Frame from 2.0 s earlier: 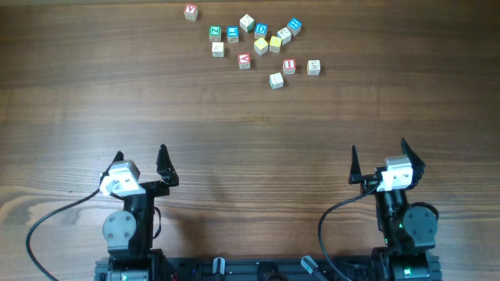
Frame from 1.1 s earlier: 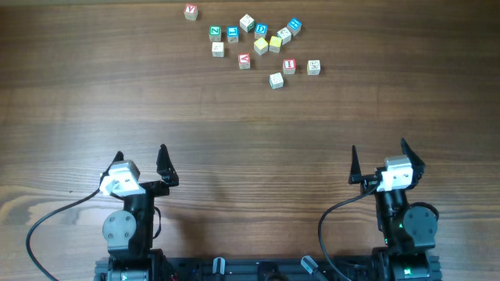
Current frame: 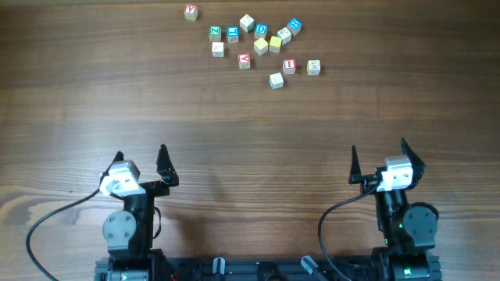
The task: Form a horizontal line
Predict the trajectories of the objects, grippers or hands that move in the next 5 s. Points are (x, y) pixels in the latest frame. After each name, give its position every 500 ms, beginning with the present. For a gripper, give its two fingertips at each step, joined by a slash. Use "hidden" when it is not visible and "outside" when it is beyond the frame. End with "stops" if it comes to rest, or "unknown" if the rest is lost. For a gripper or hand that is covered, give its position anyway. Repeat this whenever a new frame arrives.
robot's left gripper: (123, 152)/(163, 146) (123, 152)/(163, 146) (102, 137)/(154, 142) outside (179, 4)/(181, 4) (211, 45)/(225, 44) (211, 47)/(227, 47) (206, 41)/(227, 40) (207, 43)/(221, 42) (208, 44)/(217, 43) (170, 31)/(182, 30)

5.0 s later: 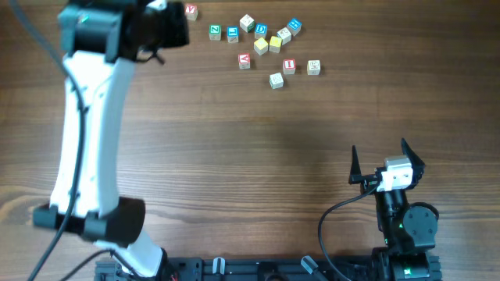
white and yellow block: hidden (198, 112) (209, 146) (209, 142) hidden hidden (209, 143) stops
red letter A block: (245, 61) (245, 61) (245, 61) (245, 61) (245, 61) (245, 61) (245, 61) (245, 61) hidden hidden (199, 100)
robot's left gripper: (170, 31)/(182, 30) (197, 105)/(207, 104) (206, 140)/(214, 139) (206, 134)/(215, 133) (202, 138)/(218, 136) (198, 139)/(221, 138) (211, 28)/(211, 28) (226, 51)/(250, 51) (238, 60)/(255, 60) (243, 54)/(252, 54) (214, 56)/(223, 56)

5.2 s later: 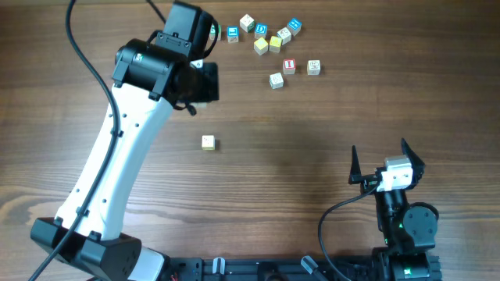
red letter A block: (199, 100) (185, 140) (184, 147) (185, 146) hidden (187, 141) stops
robot's left gripper: (196, 88)/(205, 87) (176, 132)/(184, 130) (175, 138)/(188, 136) (174, 139)/(194, 135) (181, 140)/(191, 138) (176, 125)/(192, 122) (189, 128)/(189, 128) (191, 126)/(191, 126) (167, 132)/(167, 131) (168, 134)/(168, 134) (172, 136)/(172, 136)

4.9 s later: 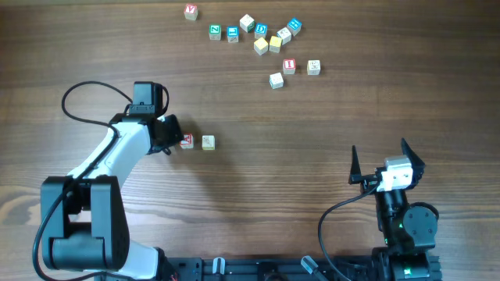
red letter A block: (187, 141) (192, 142) (197, 143) (197, 143) (197, 143) hidden (197, 143) (197, 143) hidden (197, 143) (197, 143)
white picture block: (277, 80) (277, 80) (277, 80) (277, 80) (277, 80) (277, 80) hidden hidden hidden (167, 114) (168, 141)
robot's left gripper: (170, 137)/(170, 137) (186, 137)/(186, 137) (189, 139)/(189, 139) (179, 139)/(180, 139) (187, 57)/(192, 56) (264, 68)/(295, 68) (273, 79)/(284, 79) (271, 75)/(280, 75) (216, 66)/(224, 65) (164, 125)/(171, 123) (160, 137)/(175, 133)

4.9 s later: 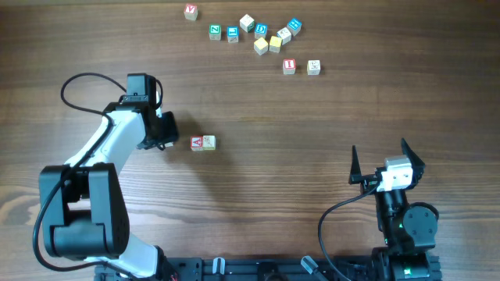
white and yellow block: (209, 143) (209, 143) (209, 143) (209, 143) (209, 143) (209, 143) (209, 143) (209, 143) (209, 143) (226, 144) (231, 145)
red letter A block: (197, 143) (197, 143) (197, 143) (197, 143) (197, 143) (197, 143) (197, 143) (197, 143) (197, 143) (213, 145) (220, 145)
white picture block: (167, 140) (173, 143) (176, 144) (176, 144) (177, 144) (177, 144) (180, 144) (183, 144) (185, 144) (202, 146) (207, 146)
robot's left gripper: (161, 138)/(173, 134) (166, 139)/(174, 137) (172, 140)/(185, 137) (167, 131)/(169, 130) (158, 143)/(158, 143) (168, 146)/(168, 146) (171, 139)/(171, 139) (176, 138)/(176, 138) (179, 139)/(179, 139) (194, 141)/(195, 141) (178, 125)/(179, 124)

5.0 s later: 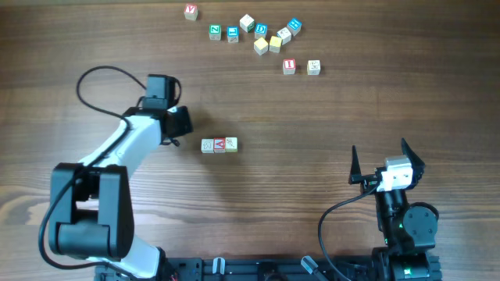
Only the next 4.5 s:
red letter I block: (289, 66) (289, 66) (289, 66) (289, 66) (289, 66) (289, 66) hidden hidden hidden (282, 126)
robot's left gripper: (178, 125)/(179, 124) (124, 131)/(156, 115) stops
robot's right gripper: (354, 147)/(399, 139) (354, 147)/(399, 139) (355, 147)/(400, 139) (349, 145)/(387, 143) (345, 25)/(384, 35) (288, 59)/(296, 59) (283, 67)/(296, 66) (285, 66)/(297, 65) (296, 64)/(306, 63) (278, 124)/(287, 125)

